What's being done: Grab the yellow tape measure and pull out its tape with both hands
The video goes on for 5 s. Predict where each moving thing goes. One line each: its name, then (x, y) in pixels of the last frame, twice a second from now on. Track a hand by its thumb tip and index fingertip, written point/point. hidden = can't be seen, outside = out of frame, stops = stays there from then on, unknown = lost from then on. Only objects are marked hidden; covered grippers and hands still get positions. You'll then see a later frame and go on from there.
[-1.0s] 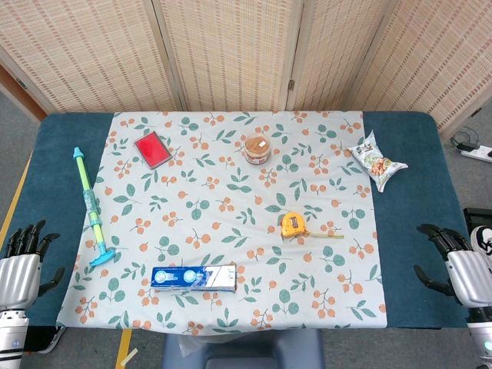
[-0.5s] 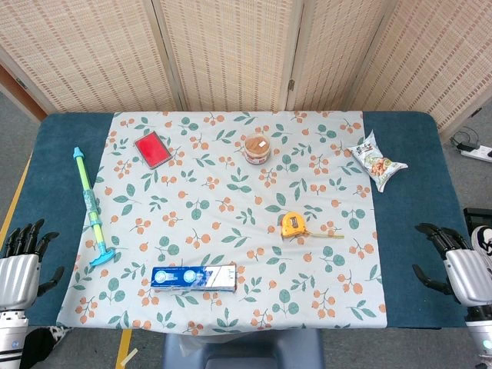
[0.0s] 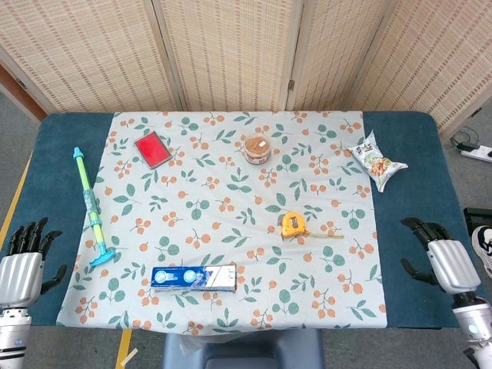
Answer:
yellow tape measure: (293, 225) (293, 225) (293, 225) (293, 225) (293, 225) (286, 219) (262, 216) (233, 211) (219, 208) stops
left robot hand: (65, 266)/(61, 232) (62, 268)/(58, 234) (59, 270)/(55, 236) (58, 269)/(52, 235) (56, 270)/(51, 236) (89, 252)/(87, 218) (136, 233)/(138, 198) (181, 224)/(186, 183) (206, 221)/(211, 177) (210, 217)/(214, 174) (211, 216)/(214, 174)
right robot hand: (402, 260)/(401, 221) (344, 247)/(331, 207) (312, 240)/(291, 207) (304, 237)/(284, 205) (298, 236)/(281, 213) (288, 231)/(277, 206) (262, 229)/(255, 202) (233, 225)/(228, 196) (217, 222)/(213, 192) stops

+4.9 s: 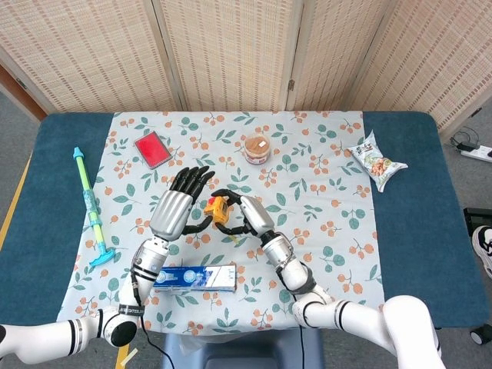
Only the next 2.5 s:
yellow tape measure: (217, 210) (220, 211) (219, 211) (220, 208) (240, 209) (282, 210)
left robot hand: (211, 217)/(214, 173) (208, 212)/(211, 176) (205, 211)/(207, 198) (202, 208)/(201, 202) (182, 196)/(181, 192) (135, 180)/(132, 175)
right robot hand: (215, 223)/(211, 194) (218, 224)/(214, 195) (218, 224)/(213, 195) (219, 221)/(216, 193) (240, 222)/(234, 194) (281, 223)/(277, 196)

